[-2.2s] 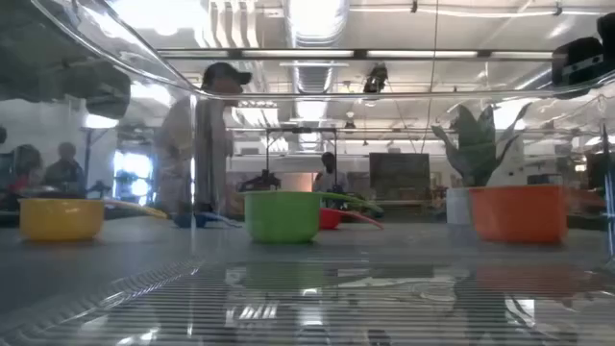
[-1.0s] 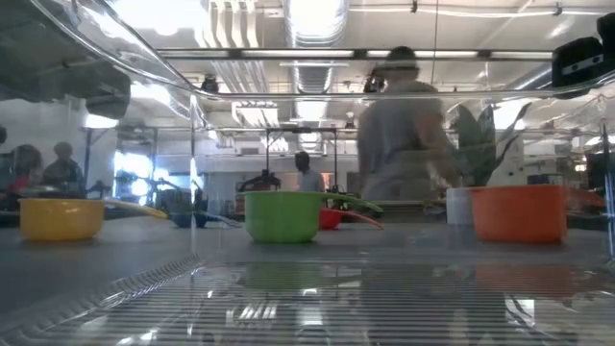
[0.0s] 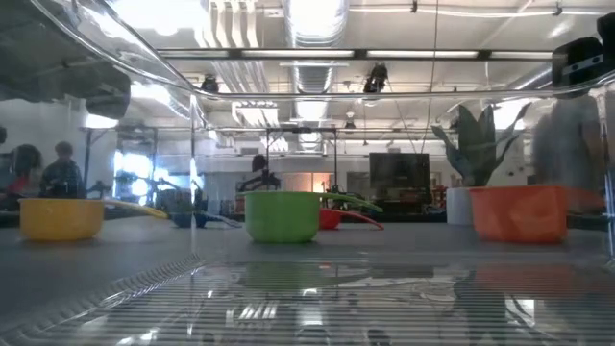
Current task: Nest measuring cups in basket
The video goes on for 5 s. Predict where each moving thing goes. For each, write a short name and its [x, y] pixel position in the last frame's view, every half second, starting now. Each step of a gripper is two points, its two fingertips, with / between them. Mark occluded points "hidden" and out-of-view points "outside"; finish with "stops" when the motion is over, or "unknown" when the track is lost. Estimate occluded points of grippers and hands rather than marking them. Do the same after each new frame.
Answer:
robot's right gripper: [613, 43]/[613, 43] [613, 43]/[613, 43] [613, 43]/[612, 43] [613, 43]/[612, 43] [613, 43]/[612, 43] outside outside [526, 3]/[526, 3] outside outside [430, 30]/[430, 45]

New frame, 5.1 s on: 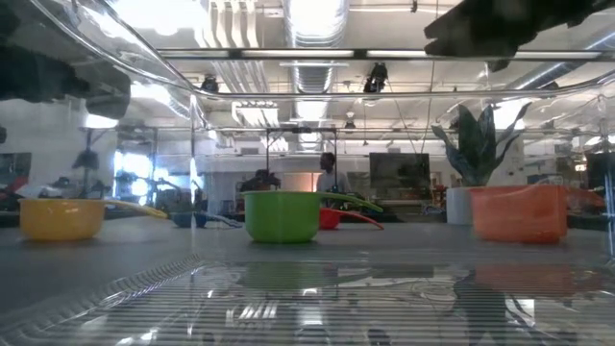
green measuring cup: [288, 214] [288, 214] [288, 214] [288, 214] [288, 214] [288, 214] [288, 214] [288, 214] [284, 214] [268, 214] [267, 214]
robot's right gripper: [425, 38]/[426, 53] [416, 60]/[420, 72] [414, 65]/[418, 77] [391, 48]/[395, 59] [363, 113]/[367, 120] [343, 169]/[347, 171] [342, 138]/[345, 142] [352, 148]/[355, 155] [344, 170]/[351, 176] [332, 208]/[339, 205] [333, 204]/[335, 204]

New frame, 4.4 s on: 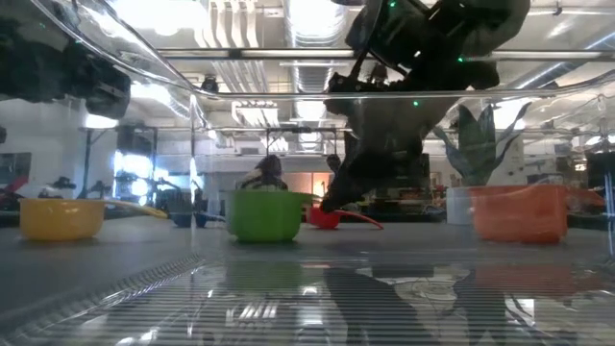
green measuring cup: [268, 214] [268, 214] [267, 214] [267, 209] [297, 168] [370, 130] [436, 161] [501, 191] [527, 203] stops
robot's right gripper: [331, 207]/[338, 204] [333, 204]/[335, 203] [333, 204]/[334, 202] [335, 205]/[335, 204] [347, 163]/[347, 166] [487, 71]/[478, 79] [583, 101]/[569, 106] [597, 132]/[579, 135] [613, 24]/[574, 63] outside outside

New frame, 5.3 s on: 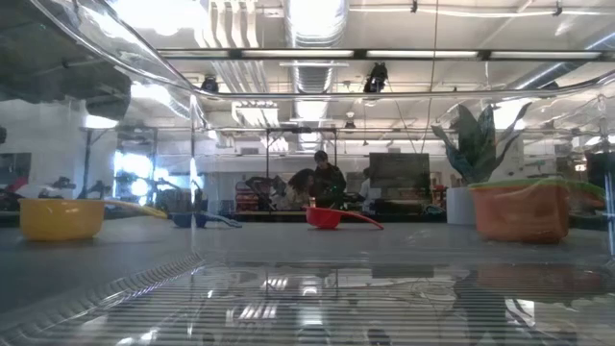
green measuring cup: [527, 203] [527, 203] [527, 203] [527, 203] [524, 203] [516, 203] [508, 203] [502, 200] [493, 202] [488, 198] [474, 201]
orange measuring cup: [525, 212] [525, 212] [525, 212] [525, 212] [521, 212] [513, 212] [505, 212] [498, 209] [490, 211] [484, 205] [470, 209]
robot's right gripper: outside outside outside/[609, 106] [607, 155]/[587, 154] [582, 176]/[573, 171] [580, 164]/[565, 170] [570, 165]/[556, 168] [564, 174]/[553, 177] [549, 176]/[550, 181] [554, 199]/[554, 198] [549, 182]/[549, 183]

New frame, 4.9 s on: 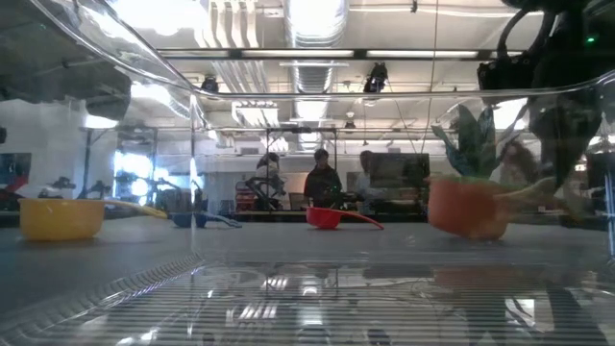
green measuring cup: [475, 201] [469, 203] [469, 203] [467, 201] [459, 199] [447, 203] stops
orange measuring cup: [471, 209] [466, 211] [466, 211] [464, 210] [456, 206] [445, 209] stops
dark purple measuring cup: hidden hidden hidden hidden hidden hidden hidden hidden hidden [580, 118] [484, 138]
robot's right gripper: [551, 186]/[550, 187] [547, 178]/[547, 179] [536, 160]/[534, 168] [543, 201]/[539, 195] [542, 203]/[539, 200] [533, 181]/[533, 181] [561, 100]/[547, 118] outside outside [604, 90]/[603, 90] [457, 100]/[457, 100]

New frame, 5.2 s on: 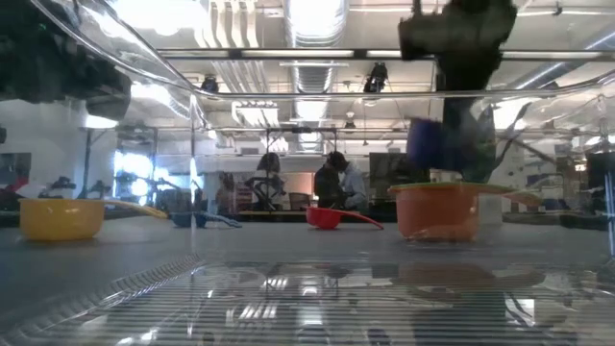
dark purple measuring cup: [445, 146] [435, 175] [439, 199] stops
robot's left gripper: [112, 63]/[112, 63] [112, 63]/[112, 63] [112, 63]/[112, 63] [112, 63]/[112, 63] [112, 63]/[112, 63] [112, 63]/[112, 63] [112, 63]/[112, 63] [140, 39]/[140, 39] [158, 71]/[158, 68] [107, 168]/[92, 167] [88, 217]/[79, 219]
robot's right gripper: [449, 129]/[449, 129] [433, 157]/[433, 157] [418, 124]/[418, 129] [360, 119]/[363, 124] [349, 151]/[355, 157] [386, 84]/[387, 99] [428, 30]/[424, 48] [421, 19]/[414, 35] [423, 10]/[416, 24] [426, 23]/[418, 35] [425, 18]/[418, 33]

